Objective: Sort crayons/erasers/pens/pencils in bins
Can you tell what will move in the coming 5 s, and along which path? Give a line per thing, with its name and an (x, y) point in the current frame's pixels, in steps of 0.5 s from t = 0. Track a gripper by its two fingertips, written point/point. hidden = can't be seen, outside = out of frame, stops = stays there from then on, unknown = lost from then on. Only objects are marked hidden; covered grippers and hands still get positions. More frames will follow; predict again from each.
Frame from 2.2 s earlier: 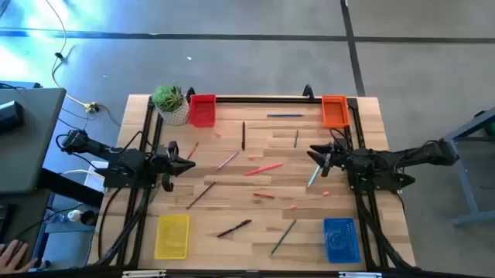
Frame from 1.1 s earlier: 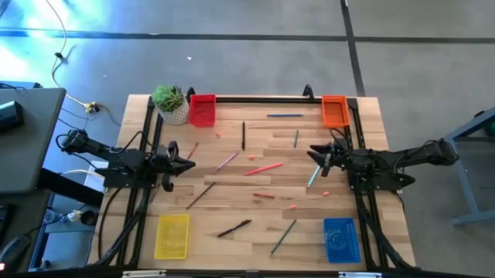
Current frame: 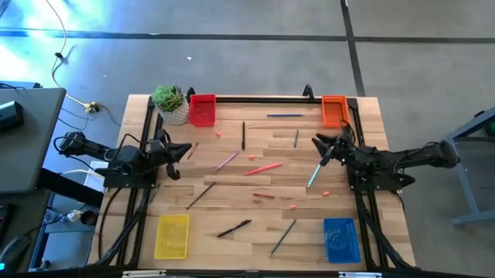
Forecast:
robot's left gripper: (192, 145)/(192, 145) (193, 147)/(193, 147) (195, 149)/(195, 149) (196, 152)/(196, 152) (197, 155)/(197, 155) (197, 157)/(197, 157) (197, 157)/(197, 157) (197, 157)/(197, 157) (198, 158)/(198, 158) (198, 160)/(198, 160) (197, 155)/(197, 155)
robot's right gripper: (312, 139)/(316, 135) (306, 124)/(306, 124) (290, 114)/(290, 114) (292, 129)/(292, 129) (298, 131)/(301, 131) (295, 134)/(300, 134) (296, 135)/(296, 134) (294, 133)/(295, 133) (316, 114)/(317, 114) (332, 99)/(332, 98) (327, 104)/(328, 103)

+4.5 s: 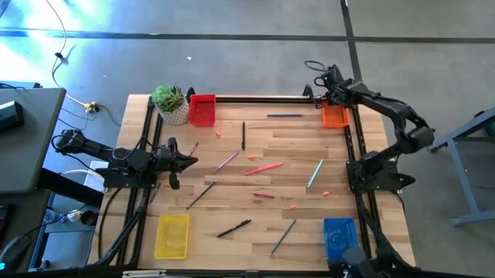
robot's left gripper: (198, 160)/(198, 160) (197, 155)/(197, 155) (197, 152)/(197, 152) (194, 147)/(194, 147) (193, 143)/(193, 143) (191, 144)/(191, 144) (190, 142)/(190, 142) (204, 153)/(204, 153) (217, 163)/(217, 163) (224, 160)/(224, 163) (223, 158)/(225, 163)
robot's right gripper: (332, 99)/(332, 98) (327, 104)/(328, 103) (327, 105)/(331, 104) (327, 104)/(330, 103) (313, 96)/(313, 96) (300, 101)/(300, 101) (295, 102)/(295, 102) (275, 115)/(275, 115) (256, 120)/(256, 120) (251, 121)/(251, 121) (242, 130)/(242, 130)

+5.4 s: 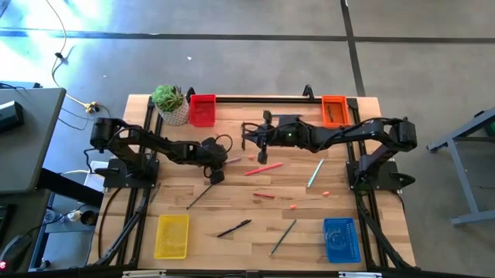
purple pen: (227, 162) (221, 169) (224, 178) (228, 178) (233, 180) (238, 177) (246, 176) (246, 173) (242, 169) hidden hidden
robot's left gripper: (224, 163)/(224, 164) (220, 169)/(220, 170) (223, 180)/(223, 180) (228, 180)/(228, 180) (235, 180)/(234, 180) (238, 176)/(238, 176) (250, 180)/(250, 181) (250, 177)/(249, 182) (237, 172)/(236, 181) (228, 181)/(228, 185) (227, 183)/(227, 183)
robot's right gripper: (242, 137)/(242, 137) (248, 150)/(248, 150) (249, 163)/(249, 163) (262, 165)/(262, 165) (246, 173)/(247, 163) (246, 174)/(247, 162) (247, 174)/(247, 165) (247, 170)/(247, 168) (237, 164)/(237, 163) (256, 173)/(256, 173) (299, 206)/(299, 206)

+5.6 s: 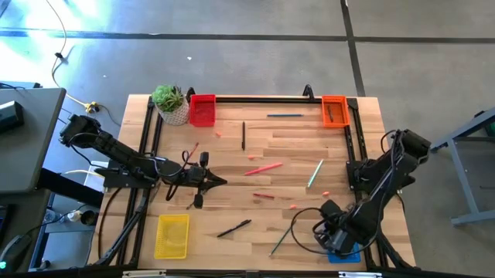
robot's left gripper: (227, 183)/(227, 183) (227, 182)/(227, 182) (227, 183)/(227, 183) (225, 190)/(225, 190) (223, 192)/(223, 192) (223, 193)/(223, 193) (207, 186)/(208, 189) (211, 182)/(212, 188) (212, 184)/(213, 187) (213, 186)/(213, 186) (223, 179)/(223, 179)
robot's right gripper: (330, 227)/(330, 227) (334, 226)/(336, 224) (338, 227)/(340, 224) (290, 212)/(290, 212) (262, 194)/(262, 194) (259, 183)/(259, 183) (261, 185)/(261, 185) (262, 189)/(262, 189) (263, 194)/(263, 194) stops

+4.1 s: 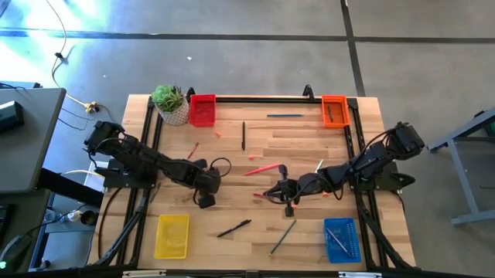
brown pencil: hidden hidden hidden hidden (208, 97) (204, 99) (204, 102) (205, 106) stops
robot's left gripper: (212, 185)/(212, 187) (216, 185)/(216, 185) (224, 174)/(224, 174) (226, 121)/(226, 121) (213, 86)/(214, 86) (206, 87)/(206, 87) (207, 92)/(207, 92) (206, 90)/(209, 92) (217, 91)/(219, 92) (239, 142)/(239, 142) (239, 181)/(239, 181)
robot's right gripper: (263, 194)/(263, 194) (263, 194)/(263, 194) (264, 196)/(264, 196) (265, 199)/(265, 199) (264, 199)/(264, 199) (264, 193)/(264, 193) (264, 193)/(264, 193) (265, 193)/(265, 193) (266, 190)/(266, 190) (272, 185)/(272, 185) (279, 197)/(279, 192)

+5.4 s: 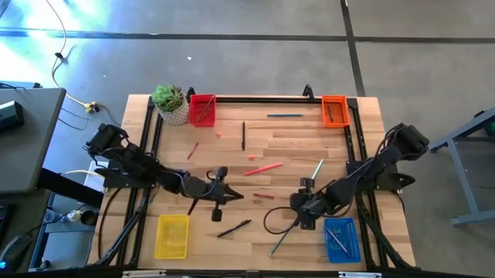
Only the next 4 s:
small orange eraser: hidden hidden (284, 206) (273, 210) (263, 215) (263, 218) (264, 221) (262, 221) (239, 215)
robot's left gripper: (244, 197)/(244, 197) (243, 200)/(243, 200) (243, 202)/(243, 202) (256, 216)/(254, 223) (262, 216)/(261, 224) (262, 221)/(261, 228) (265, 221)/(264, 227) (265, 223)/(265, 223) (244, 215)/(244, 215)
robot's right gripper: (295, 209)/(295, 201) (294, 209)/(294, 204) (294, 207)/(294, 206) (271, 209)/(271, 209) (265, 218)/(265, 218) (266, 222)/(266, 222) (266, 222)/(266, 222) (266, 222)/(265, 220) (265, 220)/(264, 211)

